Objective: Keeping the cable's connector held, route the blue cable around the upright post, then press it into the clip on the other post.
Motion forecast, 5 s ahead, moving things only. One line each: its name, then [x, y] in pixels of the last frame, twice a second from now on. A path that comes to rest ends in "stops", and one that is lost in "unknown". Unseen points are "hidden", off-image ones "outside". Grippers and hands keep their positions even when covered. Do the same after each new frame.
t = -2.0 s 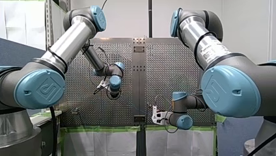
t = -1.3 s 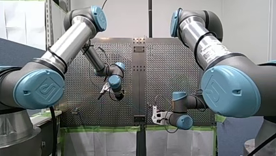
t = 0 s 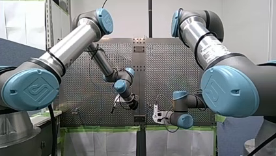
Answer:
thin blue cable: [115, 101] [115, 102] [115, 103] [115, 103] [115, 103] [115, 102] [114, 100] [112, 96] [111, 94] [112, 95] [113, 96]
robot's left gripper: [137, 108] [141, 109] [144, 109] [147, 109] [146, 109] [144, 108] [143, 104] [143, 105] [143, 111] [143, 110] [144, 108]
robot's right gripper: [160, 115] [159, 115] [159, 115] [159, 115] [159, 115] [159, 115] [162, 113] [166, 111] [168, 112] [171, 111] [173, 110]

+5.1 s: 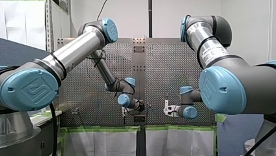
thin blue cable: [113, 96] [114, 98] [114, 100] [115, 101] [115, 102] [116, 103] [118, 105] [119, 114] [122, 124] [129, 140] [130, 145]
robot's left gripper: [144, 108] [144, 111] [144, 110] [144, 107] [144, 108] [144, 110] [143, 107] [141, 107] [139, 107] [139, 109] [140, 113]
robot's right gripper: [173, 110] [174, 109] [173, 107] [174, 106] [175, 107] [177, 108] [179, 109] [179, 106] stops

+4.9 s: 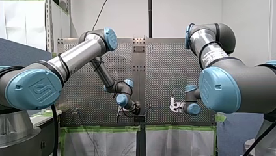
robot's left gripper: [140, 112] [140, 112] [147, 108] [148, 108] [147, 105] [142, 98] [133, 97] [124, 95] [122, 90] stops

